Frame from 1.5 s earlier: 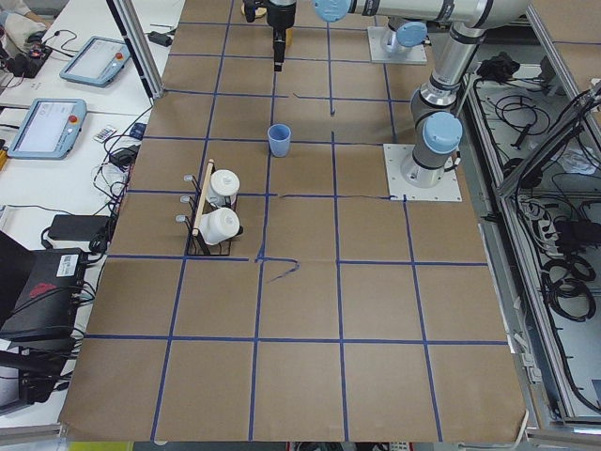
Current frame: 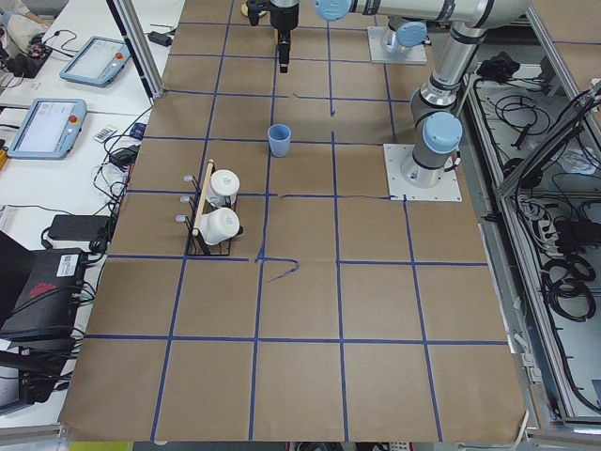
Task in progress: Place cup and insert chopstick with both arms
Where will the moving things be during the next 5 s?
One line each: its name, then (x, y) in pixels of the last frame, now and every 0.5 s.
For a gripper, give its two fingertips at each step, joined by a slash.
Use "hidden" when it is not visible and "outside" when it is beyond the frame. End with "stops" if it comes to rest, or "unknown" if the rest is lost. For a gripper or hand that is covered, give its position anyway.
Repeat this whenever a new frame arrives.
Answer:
robot's left gripper: (284, 75)/(283, 56) (284, 74)/(283, 56) (284, 74)/(283, 56) (284, 74)/(283, 56) (284, 74)/(284, 56) (284, 79)/(286, 61) (280, 119)/(281, 100) (281, 138)/(282, 119) (283, 148)/(284, 130) (282, 153)/(282, 140) (280, 145)/(280, 144)

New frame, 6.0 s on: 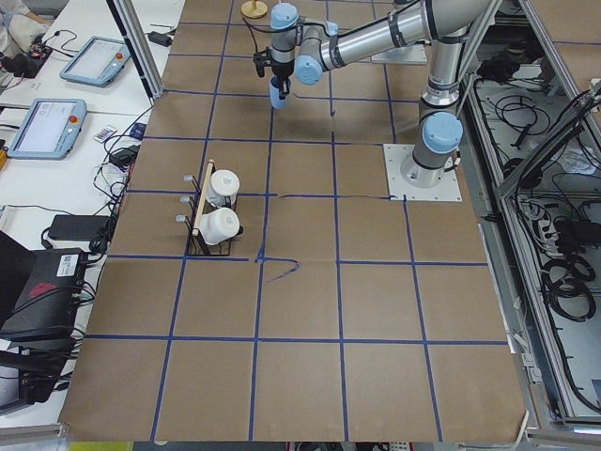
pink chopstick: (282, 15) (282, 15) (282, 15) hidden hidden hidden hidden hidden hidden hidden (284, 45)
robot's left gripper: (287, 94)/(286, 93) (289, 92)/(289, 92) (289, 94)/(289, 93) (281, 88)/(276, 76) (269, 81)/(266, 64) (266, 81)/(267, 62) (264, 82)/(264, 64) stops
robot's right gripper: outside outside outside outside outside outside outside outside outside (290, 13)/(289, 12) (299, 23)/(298, 22)

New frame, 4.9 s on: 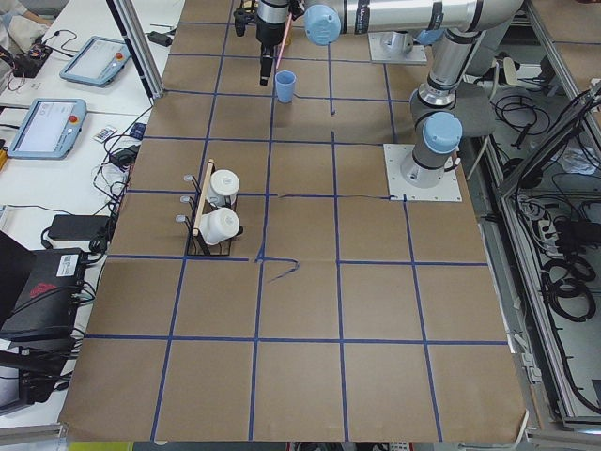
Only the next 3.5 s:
pink chopstick: (284, 41) (287, 53) (290, 65) (292, 71) stops
robot's right gripper: (296, 22)/(295, 21) (301, 25)/(300, 25) (301, 30)/(300, 29) (305, 32)/(293, 23) (291, 9)/outside outside outside outside

